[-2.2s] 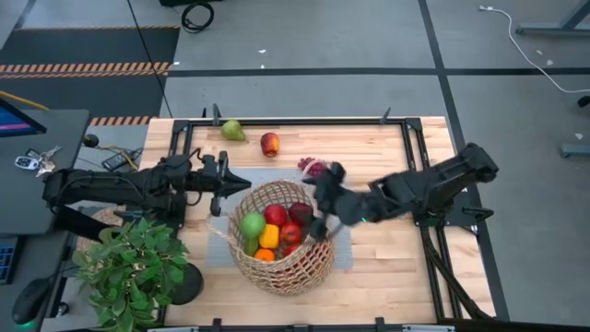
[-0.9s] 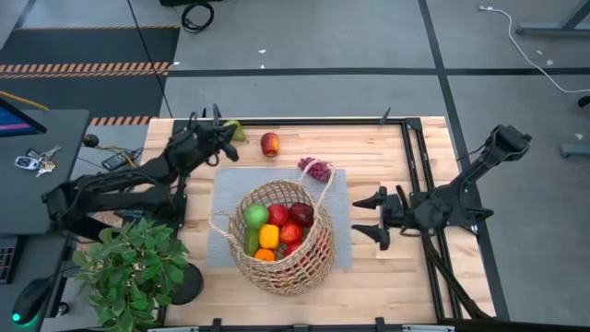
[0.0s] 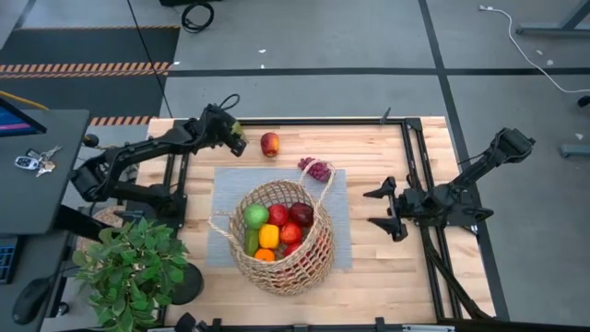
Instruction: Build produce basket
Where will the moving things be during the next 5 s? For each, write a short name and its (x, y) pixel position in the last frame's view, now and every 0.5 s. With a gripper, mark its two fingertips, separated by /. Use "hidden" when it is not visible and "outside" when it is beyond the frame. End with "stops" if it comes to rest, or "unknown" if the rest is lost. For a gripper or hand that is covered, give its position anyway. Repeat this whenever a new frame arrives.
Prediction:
green pear: (233, 131) (231, 132) (226, 132) (221, 137) (220, 139) (225, 138) (223, 140) (220, 146) (218, 152) stops
robot's left gripper: (233, 131)/(241, 137) (231, 128)/(242, 137) (228, 124)/(238, 134) (216, 134)/(226, 146) (211, 140)/(220, 151) (213, 137)/(223, 148) (223, 125)/(235, 134) (217, 134)/(229, 142) (220, 140)/(229, 147) stops
robot's right gripper: (367, 219)/(362, 195) (366, 203)/(368, 179) (367, 197)/(369, 174) (369, 195)/(371, 172) (363, 200)/(367, 177) stops

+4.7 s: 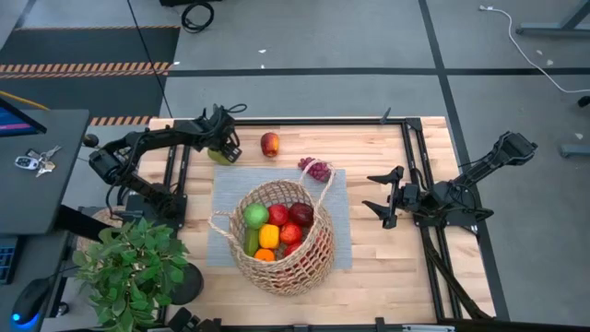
green pear: (218, 153) (222, 149) (234, 143) (248, 149) (254, 165) (261, 181) (266, 189) (269, 185) (271, 182) stops
robot's left gripper: (221, 142)/(230, 149) (225, 137)/(234, 144) (237, 129)/(245, 137) (251, 133)/(258, 141) (266, 147)/(268, 155) (273, 170)/(272, 180) (274, 177)/(272, 187) (278, 170)/(275, 183) (279, 173)/(275, 190) (278, 193)/(273, 201) (279, 189)/(275, 197)

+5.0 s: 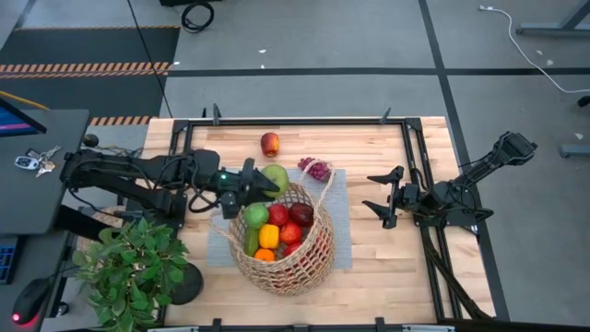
green pear: (274, 181) (274, 193) (272, 206) (282, 223) (284, 235) (280, 244) (277, 250) stops
robot's left gripper: (279, 189)/(275, 197) (284, 189)/(279, 206) (282, 201)/(279, 217) (283, 207)/(279, 228) (285, 155)/(289, 178) (264, 134)/(278, 147) (264, 121)/(280, 133) (261, 127)/(275, 140) (262, 136)/(276, 148) (260, 142)/(272, 157) (261, 145)/(273, 160)

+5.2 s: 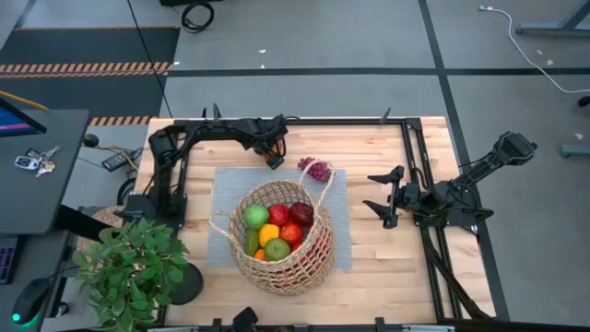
red and yellow apple: (272, 148) (276, 148) (280, 149) (285, 172) (286, 196) (284, 207) (277, 211) (279, 208) (284, 199) (285, 194) (283, 192)
robot's left gripper: (261, 145)/(273, 159) (264, 144)/(273, 156) (276, 142)/(284, 158) (284, 166)/(288, 186) (288, 181)/(282, 205) (288, 194)/(278, 215) (290, 200)/(274, 205) (291, 202)/(275, 200) (287, 188)/(279, 209) (278, 191)/(288, 207) (275, 197)/(291, 201)

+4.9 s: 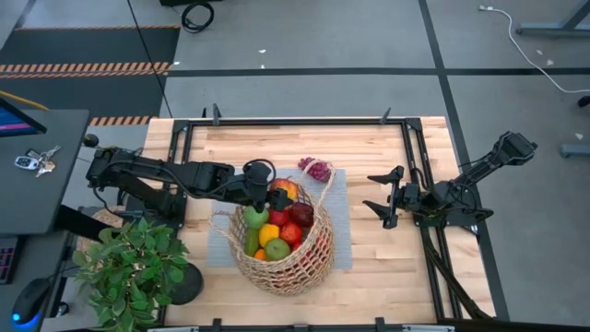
red and yellow apple: (283, 192) (285, 194) (287, 201) (290, 221) (299, 229) (304, 230) stops
robot's left gripper: (275, 197)/(291, 201) (280, 189)/(287, 208) (286, 187)/(282, 210) (297, 207)/(282, 220) (295, 207)/(285, 227) (294, 196)/(287, 219) (277, 151)/(279, 177) (264, 130)/(278, 149) (286, 148)/(290, 168) (308, 155)/(307, 176) (319, 154)/(319, 174)

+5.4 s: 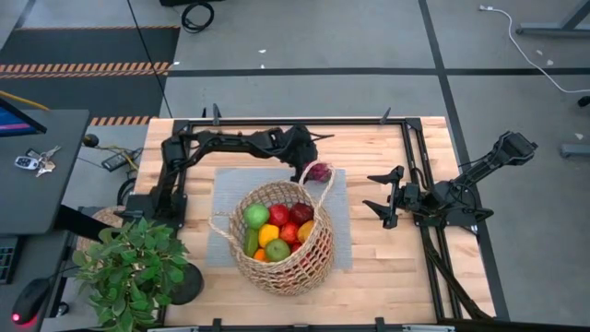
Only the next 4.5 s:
robot's left gripper: (315, 160)/(313, 180) (308, 159)/(307, 180) (309, 156)/(309, 176) (308, 161)/(308, 171) (308, 165)/(308, 167) (309, 164)/(309, 164) (310, 157)/(310, 157) (318, 149)/(322, 163) (313, 148)/(316, 164) (300, 156)/(300, 167)

